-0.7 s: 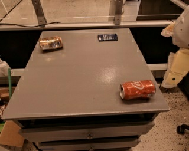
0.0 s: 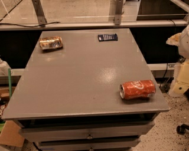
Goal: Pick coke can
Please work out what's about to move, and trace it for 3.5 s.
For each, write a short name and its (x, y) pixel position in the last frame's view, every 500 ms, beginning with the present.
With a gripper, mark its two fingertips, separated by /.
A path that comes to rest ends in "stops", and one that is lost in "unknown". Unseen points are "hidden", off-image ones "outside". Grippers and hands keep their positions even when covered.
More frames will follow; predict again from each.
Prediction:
red coke can: (138, 90) (138, 90) (138, 90) (138, 90) (138, 90) (137, 87) (136, 84) (136, 82)
robot gripper: (174, 95)/(167, 42) (169, 100)/(160, 52) (163, 105)/(153, 61) (156, 111)/(145, 68) (150, 116)/(137, 73) (144, 107)/(135, 74) (138, 99)/(132, 74) (134, 93)/(131, 74)

